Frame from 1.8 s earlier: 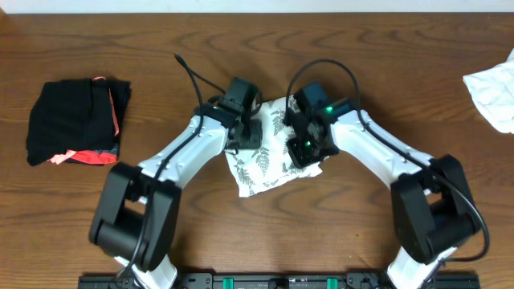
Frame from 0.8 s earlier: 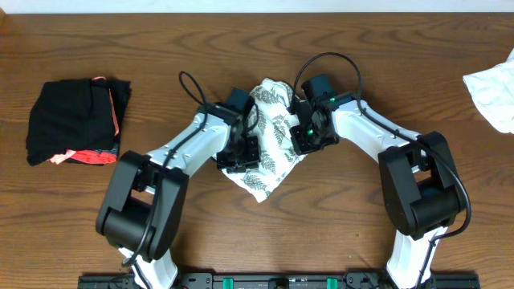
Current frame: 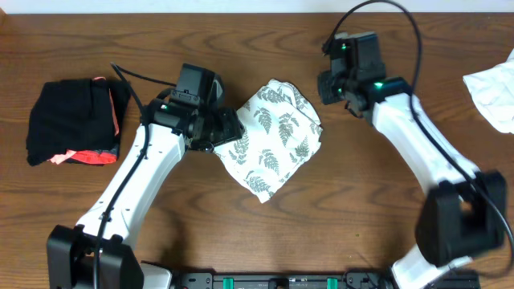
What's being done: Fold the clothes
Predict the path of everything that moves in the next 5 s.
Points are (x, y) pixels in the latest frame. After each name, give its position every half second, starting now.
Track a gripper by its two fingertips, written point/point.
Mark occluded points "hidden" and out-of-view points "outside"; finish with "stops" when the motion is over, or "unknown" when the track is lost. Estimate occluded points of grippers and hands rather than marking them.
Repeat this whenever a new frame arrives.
white fern-print garment: (269, 139) (269, 139) (263, 149) (261, 148) (259, 144) (259, 144) (259, 144) (252, 135) (245, 126) (246, 123) (243, 121)
robot's left gripper: (225, 133)/(244, 128) (222, 149)/(241, 142) (226, 156)/(243, 149) (227, 143)/(244, 138) (208, 133)/(226, 128) (234, 136)/(254, 133) (248, 165)/(268, 160) (239, 169)/(258, 165) (204, 113)/(221, 110) (221, 112)/(239, 112) (272, 142)/(291, 149)
robot's right gripper: (318, 81)/(329, 78) (302, 100)/(310, 98) (285, 133)/(290, 131) (286, 142)/(287, 141) (320, 119)/(324, 118) (310, 73)/(311, 72) (282, 98)/(283, 97) (294, 125)/(294, 125) (292, 147)/(292, 147) (286, 107)/(290, 106) (272, 70)/(275, 68)

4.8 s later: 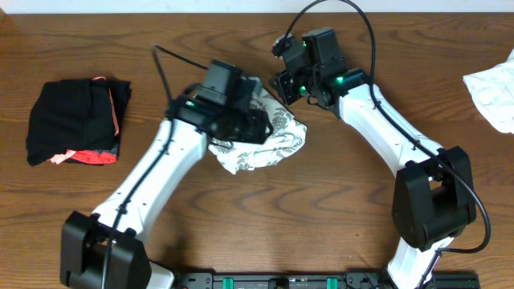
white fern-print garment: (246, 123) (240, 119) (226, 112) (211, 105) (213, 103) (214, 103) (215, 103) (232, 113) (252, 125) stops
robot's left gripper: (257, 129)/(275, 133) (288, 147)/(306, 154) (242, 164)/(261, 167) (173, 148)/(191, 145) (203, 143)/(220, 134) (205, 150)/(221, 138) (206, 151)/(221, 139) (203, 142)/(218, 129) (190, 134)/(204, 120) (196, 148)/(212, 135) (199, 147)/(217, 135)
robot's right gripper: (269, 81)/(273, 79) (300, 67)/(305, 65) (333, 74)/(336, 74) (310, 75)/(310, 75) (258, 41)/(258, 41) (243, 60)/(243, 60) (230, 80)/(232, 77) (253, 110)/(257, 106) (277, 136)/(279, 134) (305, 96)/(310, 93) (304, 105)/(308, 103)

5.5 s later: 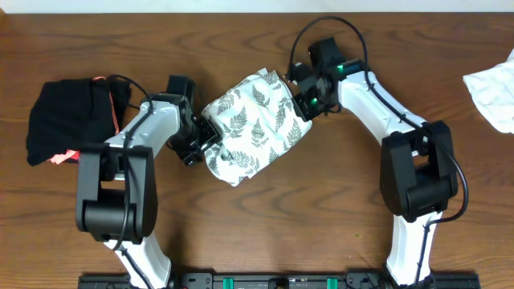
robot's left gripper: (201, 155)/(219, 142) (213, 156)/(231, 144) (200, 156)/(219, 144) (206, 144)/(225, 135) (213, 152)/(232, 145) (200, 178)/(220, 168) (192, 183)/(211, 170) (217, 161)/(234, 149) (219, 158)/(235, 143) (234, 145)/(249, 133) (214, 163)/(230, 148)
robot's right gripper: (294, 113)/(298, 111) (290, 122)/(293, 120) (290, 122)/(293, 120) (290, 122)/(293, 120) (290, 123)/(293, 120) (290, 123)/(293, 122) (290, 124)/(293, 122) (290, 126)/(293, 124) (285, 129)/(288, 126) stops

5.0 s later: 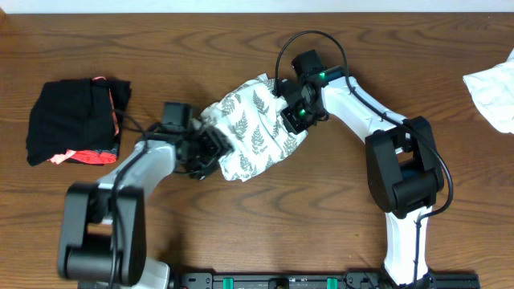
white fern-print garment: (254, 127) (252, 128) (252, 129) (254, 129) (256, 129) (259, 126) (257, 123) (213, 103) (114, 88) (55, 92) (51, 106)
robot's left gripper: (218, 162)/(233, 148) (196, 159)/(217, 141) (206, 154)/(227, 139) (219, 146)/(241, 135) (220, 146)/(242, 132) (246, 134)/(257, 126) (244, 127)/(246, 126) (203, 102)/(204, 101) (97, 82)/(99, 81) (30, 88)/(31, 86) (36, 104)/(36, 101)
robot's right gripper: (285, 129)/(289, 127) (285, 130)/(288, 127) (285, 131)/(289, 129) (285, 131)/(289, 129) (285, 132)/(289, 130) (284, 135)/(287, 132) (288, 128)/(291, 126) (326, 90)/(330, 88) (342, 96)/(346, 94) stops

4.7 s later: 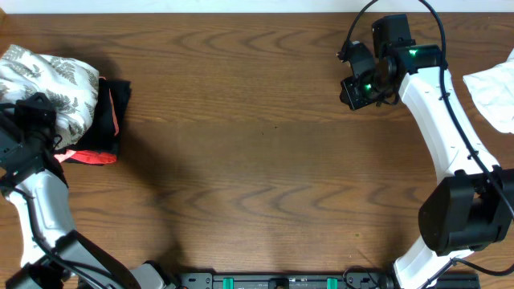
white fern-print garment: (47, 97) (54, 114) (54, 127) (54, 134) (57, 137) (59, 137) (59, 139) stops
robot's left gripper: (29, 93)/(30, 90) (42, 119)/(43, 113) (43, 158)/(45, 135) (31, 178)/(31, 140) (18, 182)/(26, 141) (10, 111)/(36, 75) (59, 128)/(89, 102) (75, 134)/(105, 112) (29, 116)/(66, 90) (4, 125)/(36, 97) (13, 132)/(43, 106)

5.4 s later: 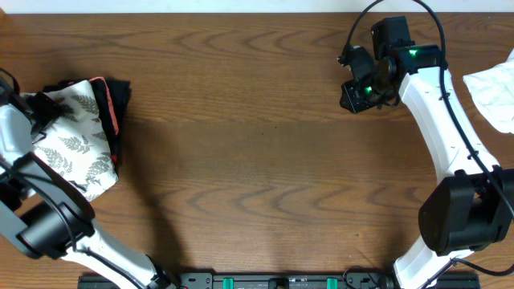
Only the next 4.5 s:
robot's left gripper: (13, 132)/(43, 105) (12, 87)/(54, 62) (159, 81)/(203, 86) (160, 93)/(204, 92) (125, 82)/(166, 69) stops
robot's right gripper: (342, 103)/(349, 100) (336, 100)/(354, 95) (427, 76)/(467, 92) (439, 103)/(477, 123) (367, 93)/(406, 91) (357, 94)/(395, 89) (361, 94)/(400, 89) (364, 69)/(405, 62) (365, 51)/(411, 39) (386, 114)/(435, 107)

